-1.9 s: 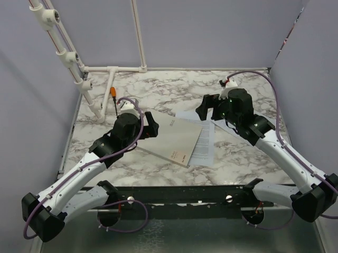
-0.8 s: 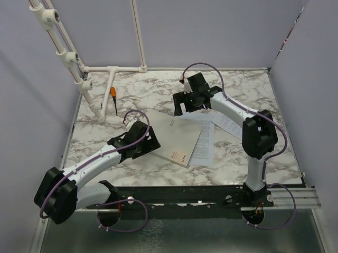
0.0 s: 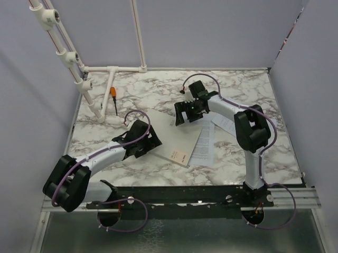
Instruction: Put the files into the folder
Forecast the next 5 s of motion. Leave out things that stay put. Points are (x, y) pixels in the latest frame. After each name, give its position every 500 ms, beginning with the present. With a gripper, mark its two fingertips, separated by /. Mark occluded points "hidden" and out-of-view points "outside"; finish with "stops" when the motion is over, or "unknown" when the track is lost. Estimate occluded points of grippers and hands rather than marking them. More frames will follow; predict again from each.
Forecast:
beige folder with black interior: (169, 137) (174, 136) (181, 137) (188, 138) stops
printed paper sheet: (194, 138) (194, 146) (198, 154) (202, 160) stops
robot's left gripper: (146, 151)/(161, 143) (146, 142)/(161, 135) (155, 133)/(169, 128) (163, 131)/(178, 127) (161, 137)/(176, 133) (161, 143)/(176, 140) (165, 146)/(179, 143) stops
robot's right gripper: (176, 125)/(189, 122) (182, 133)/(195, 130) (191, 143)/(204, 142) (197, 145)/(211, 146) (198, 141)/(213, 141) (198, 139)/(213, 141) (198, 139)/(212, 141) (199, 139)/(213, 141) (198, 139)/(211, 142) (199, 135)/(211, 138) (197, 128)/(206, 131)

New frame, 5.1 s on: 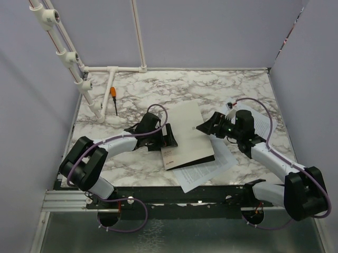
beige folder with black interior: (187, 137) (189, 138) (190, 138) (191, 137) (194, 133) (196, 131) (194, 133) (190, 133) (186, 135) stops
printed paper sheet: (202, 161) (203, 162) (203, 163) (204, 163) (205, 162) (209, 161) (210, 161) (210, 161) (211, 162) (214, 164) (215, 165)
robot's left gripper: (163, 149)/(178, 145) (166, 151)/(180, 146) (167, 150)/(179, 146) (164, 145)/(177, 140) (164, 127)/(177, 122) (166, 112)/(179, 106) (168, 113)/(181, 105) (166, 114)/(180, 105) (162, 117)/(174, 111) (160, 120)/(161, 120) (156, 123)/(156, 123)
robot's right gripper: (197, 128)/(206, 130) (194, 134)/(199, 138) (195, 136)/(199, 140) (200, 134)/(200, 134) (203, 127)/(203, 127) (202, 123)/(202, 123) (191, 124)/(191, 124) (179, 129)/(179, 129) (171, 131)/(171, 131) (164, 136)/(167, 134) (159, 139)/(176, 129)

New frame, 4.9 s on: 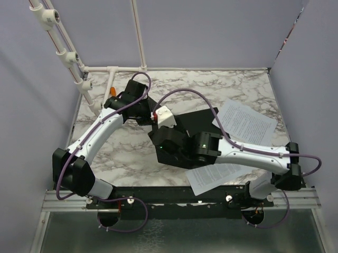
printed paper sheet: (215, 166) (215, 165) (214, 164) (212, 161) (209, 159) stops
robot's left gripper: (157, 123)/(157, 123) (151, 121)/(151, 121) (146, 126)/(146, 126) (138, 129)/(139, 128) (119, 134)/(134, 129) (132, 135)/(147, 130) (138, 147)/(153, 142) (139, 150)/(154, 146) (137, 151)/(154, 148) stops
robot's right gripper: (158, 140)/(173, 131) (175, 140)/(195, 132) (188, 147)/(206, 143) (185, 145)/(202, 143) (183, 145)/(200, 143) (179, 138)/(192, 136) (180, 133)/(184, 132) (181, 140)/(182, 139) stops

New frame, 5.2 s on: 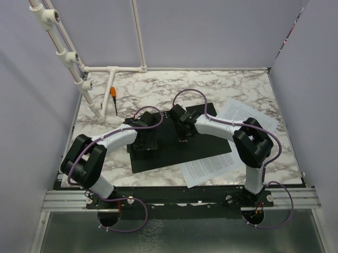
robot's right gripper: (183, 139)/(183, 139) (184, 139)/(184, 139) (184, 138)/(184, 138) (183, 133)/(183, 133) (182, 127)/(182, 127) (191, 125)/(191, 125) (187, 137)/(187, 137) (181, 137)/(181, 137) (178, 131)/(178, 131) (176, 120)/(176, 120) (179, 118)/(179, 118)

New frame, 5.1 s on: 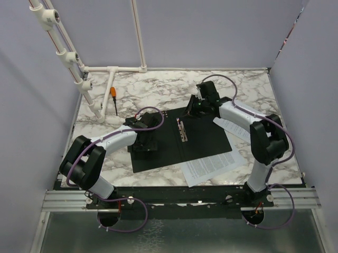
printed paper sheet: (246, 124) (246, 124) (246, 124) (246, 124) (246, 124) (246, 124) (246, 123) (245, 123) (243, 121) (241, 119) (240, 119)
robot's left gripper: (136, 152)/(152, 151) (140, 140)/(157, 140) (156, 124)/(174, 124) (182, 116)/(199, 116) (197, 111)/(214, 112) (205, 116)/(220, 117) (208, 117)/(223, 117) (211, 117)/(225, 117) (213, 118)/(226, 118) (216, 121)/(222, 121) (218, 124)/(218, 124)
robot's right gripper: (182, 116)/(182, 116) (194, 118)/(203, 121) (212, 123)/(227, 127) (229, 124)/(246, 131) (245, 122)/(258, 135) (257, 124)/(269, 138) (260, 125)/(271, 139) (256, 125)/(266, 137) (252, 122)/(262, 133) (248, 121)/(258, 131) (248, 122)/(258, 132)

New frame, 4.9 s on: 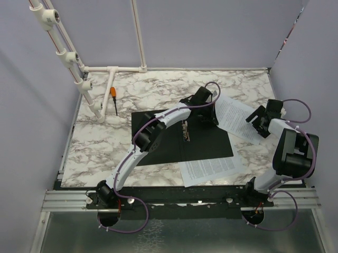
printed paper sheet: (240, 119) (238, 119) (234, 115) (223, 110) (206, 112) (196, 119) (186, 124) (187, 141) (189, 149) (193, 152) (196, 158)
robot's left gripper: (218, 124)/(218, 124) (217, 124)/(217, 124) (215, 117)/(215, 117) (211, 111)/(211, 111) (203, 111)/(203, 111) (194, 120)/(194, 120) (182, 133)/(182, 133) (180, 148)/(180, 148) (182, 158)/(182, 158) stops
robot's right gripper: (248, 121)/(258, 132) (248, 116)/(259, 128) (242, 106)/(252, 116) (234, 88)/(245, 94) (223, 80)/(234, 79) (211, 88)/(218, 79) (206, 99)/(205, 85) (193, 109)/(185, 95) (185, 122)/(174, 111) (190, 131)/(179, 123) (201, 142)/(190, 132)

